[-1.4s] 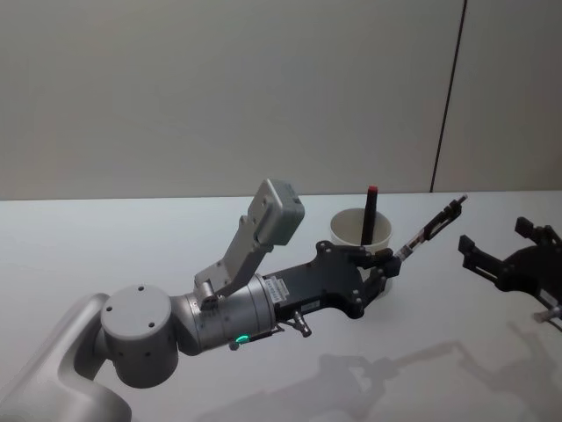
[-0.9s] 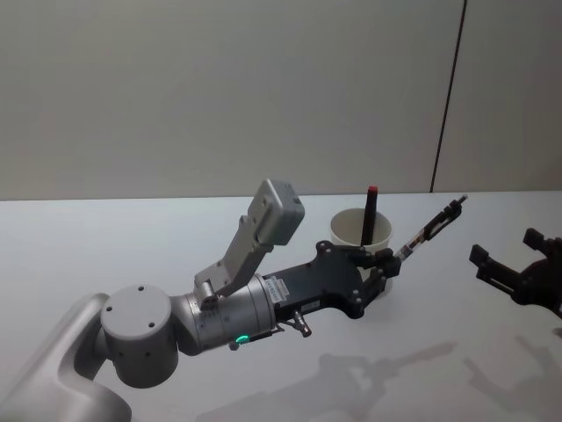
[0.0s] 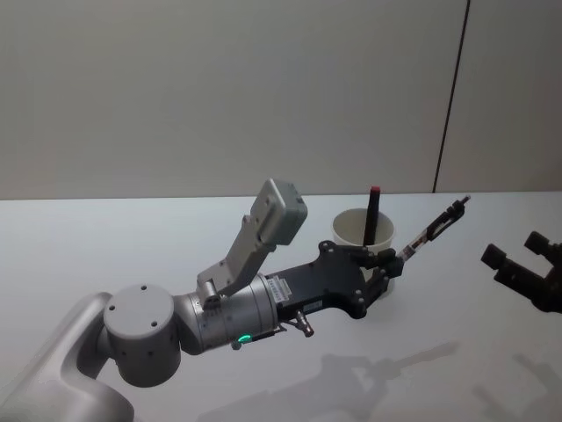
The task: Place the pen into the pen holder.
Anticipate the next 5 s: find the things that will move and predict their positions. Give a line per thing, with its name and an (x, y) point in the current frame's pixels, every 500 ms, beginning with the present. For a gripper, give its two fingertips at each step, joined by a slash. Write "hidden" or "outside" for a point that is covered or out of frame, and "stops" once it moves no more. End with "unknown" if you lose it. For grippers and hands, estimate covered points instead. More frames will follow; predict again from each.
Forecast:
robot's right gripper: (484, 253)/(527, 238) (484, 238)/(520, 229) (465, 231)/(495, 226) (444, 228)/(473, 226) (434, 224)/(461, 227) (424, 222)/(450, 225) (421, 219)/(445, 223) (430, 218)/(454, 224) (431, 218)/(455, 224) (427, 217)/(444, 220) (432, 214)/(438, 215)

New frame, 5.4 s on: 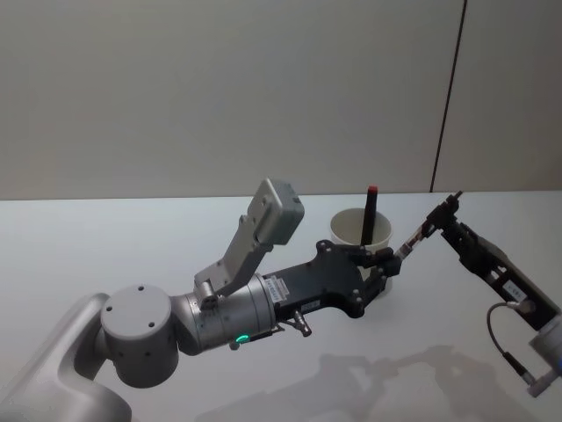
black and clear pen: (417, 237) (419, 237) (423, 235) (439, 225) (455, 203) (466, 179) (460, 156) (450, 146) (436, 153) (422, 162) (412, 170)
robot's left gripper: (389, 258)/(394, 266) (387, 255)/(399, 270) (381, 243)/(409, 281) (377, 238)/(412, 287) stops
robot's right gripper: (437, 212)/(440, 213) (441, 209)/(445, 210) (444, 208)/(447, 209) (455, 199)/(460, 199) (474, 177)/(480, 176) (481, 151)/(486, 150) (474, 129)/(480, 127) (464, 120)/(468, 118) (447, 125)/(452, 123) (433, 136)/(437, 134) (420, 145)/(424, 144)

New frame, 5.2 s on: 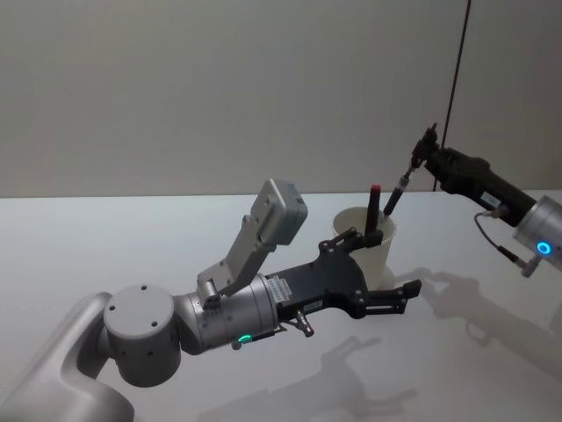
black and clear pen: (409, 173) (396, 199) hidden hidden hidden hidden hidden hidden hidden hidden hidden
robot's left gripper: (377, 238)/(412, 287) (377, 238)/(412, 287) (377, 238)/(412, 287) (377, 238)/(412, 287) (377, 238)/(412, 287) (377, 238)/(412, 287) (377, 238)/(412, 287) (377, 238)/(412, 287) (377, 238)/(412, 287) (376, 238)/(412, 287) (357, 231)/(396, 277)
robot's right gripper: (416, 147)/(420, 146) (399, 154)/(408, 150) (386, 158)/(409, 150) (391, 160)/(421, 149) (411, 161)/(446, 150) (443, 169)/(483, 158) (470, 190)/(518, 180) (483, 213)/(536, 202) (486, 222)/(540, 211) (486, 225)/(541, 213) (471, 233)/(527, 219)

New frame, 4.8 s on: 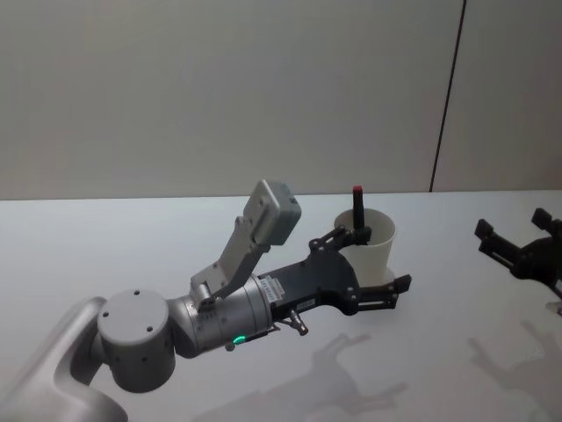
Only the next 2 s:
robot's left gripper: (368, 235)/(405, 283) (336, 224)/(379, 267) (301, 215)/(348, 253) (263, 208)/(315, 240) (233, 203)/(289, 232)
robot's right gripper: (480, 228)/(535, 215) (454, 241)/(511, 225) (432, 251)/(491, 232) stops

